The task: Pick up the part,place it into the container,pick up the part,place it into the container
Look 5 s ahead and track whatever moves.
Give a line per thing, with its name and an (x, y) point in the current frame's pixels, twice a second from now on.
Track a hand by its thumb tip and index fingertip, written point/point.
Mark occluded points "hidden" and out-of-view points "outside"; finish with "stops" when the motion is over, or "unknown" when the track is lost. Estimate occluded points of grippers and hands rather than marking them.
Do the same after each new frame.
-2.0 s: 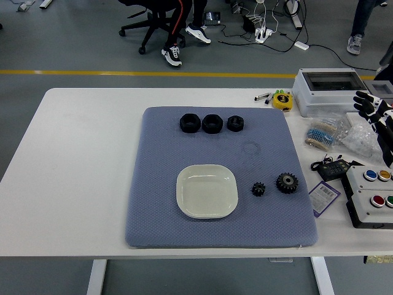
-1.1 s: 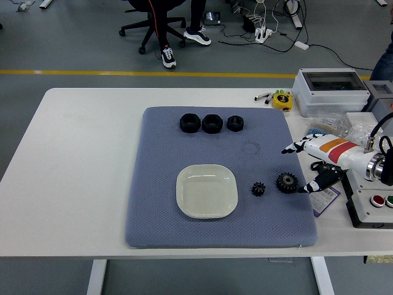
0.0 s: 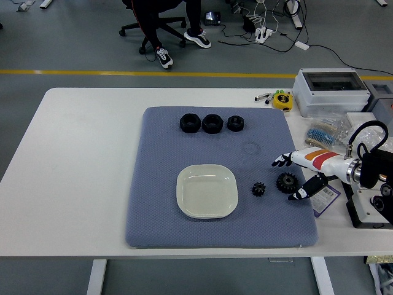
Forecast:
large black gear: (287, 183) (287, 183) (289, 184) (289, 180) (288, 175) (275, 164) (240, 159) (214, 177) (210, 193) (209, 196) (209, 196)
white and black robot hand: (289, 199)/(272, 165) (292, 197)/(279, 170) (294, 195)/(283, 175) (295, 192)/(284, 171) (293, 186)/(282, 166) (280, 175)/(269, 156) (246, 169)/(233, 151) (220, 187)/(207, 168) (216, 204)/(195, 172) (234, 186)/(213, 146) (258, 191)/(247, 157)

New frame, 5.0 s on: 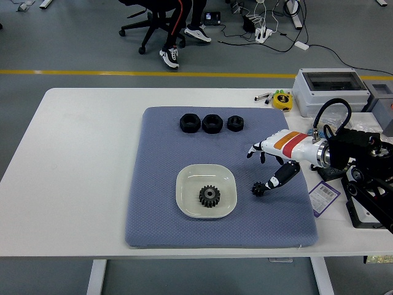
white and black robot hand: (258, 191)/(247, 157) (259, 200)/(247, 170) (262, 201)/(259, 179) (255, 200)/(253, 181) (256, 193)/(256, 181) (255, 194)/(255, 181) (252, 187)/(251, 176) (259, 182)/(257, 171) (259, 192)/(247, 170) (261, 194)/(252, 177) (261, 194)/(254, 181)

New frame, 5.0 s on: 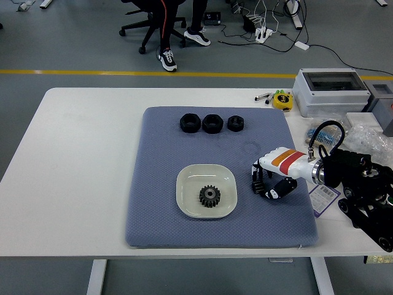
small black gear: (259, 187) (255, 187) (255, 183) (246, 173) (213, 173) (212, 187) stops
white and black robot hand: (261, 194)/(254, 181) (259, 194)/(253, 180) (257, 191)/(252, 177) (249, 181)/(244, 167) (216, 181)/(210, 167) (214, 193)/(202, 169) (221, 177)/(208, 137) (237, 131)/(241, 92) (296, 95)/(294, 72) (336, 94)/(323, 80) (338, 94)/(323, 87)

